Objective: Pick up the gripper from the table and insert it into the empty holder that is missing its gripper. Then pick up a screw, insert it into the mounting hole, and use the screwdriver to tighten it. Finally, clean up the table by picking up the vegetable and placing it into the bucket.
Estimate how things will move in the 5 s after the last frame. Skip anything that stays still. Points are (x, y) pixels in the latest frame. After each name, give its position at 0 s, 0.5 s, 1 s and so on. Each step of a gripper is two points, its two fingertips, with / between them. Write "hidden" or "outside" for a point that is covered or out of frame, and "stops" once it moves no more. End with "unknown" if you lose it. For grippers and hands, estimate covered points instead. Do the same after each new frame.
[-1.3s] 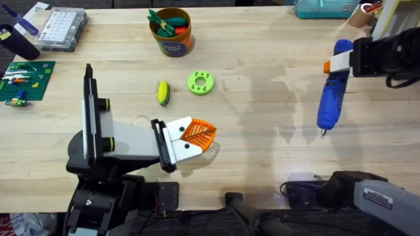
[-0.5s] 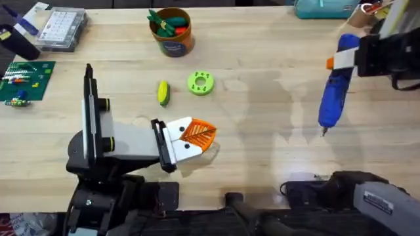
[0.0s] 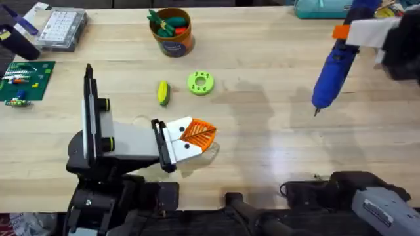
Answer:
blue electric screwdriver: (342, 54) (304, 42) (266, 29) (225, 23) (173, 37) (132, 50) (120, 56) (128, 57) (138, 60) (148, 63) (154, 64)
robot's right gripper: (340, 29)/(341, 29) outside outside outside outside outside outside (94, 0)/outside (115, 39)/(115, 36) (126, 65)/(126, 62) (129, 69)/(129, 66)

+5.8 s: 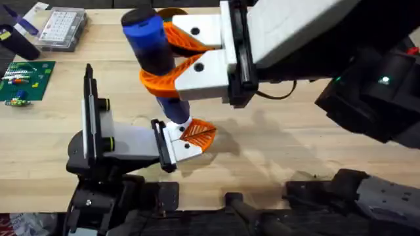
blue electric screwdriver: (157, 64) (157, 66) (157, 68) (156, 69) (153, 67) (139, 48) (134, 37) (136, 38) (157, 38) (187, 38) hidden
robot's right gripper: (136, 63)/(137, 61) (135, 62)/(135, 60) (137, 67)/(137, 65) (136, 69)/(136, 67) (135, 70)/(135, 68) (115, 53)/(115, 50) (96, 27)/(96, 24) (97, 27)/(96, 24) (134, 33)/(134, 30) (174, 28)/(175, 27) (201, 40)/(201, 39)

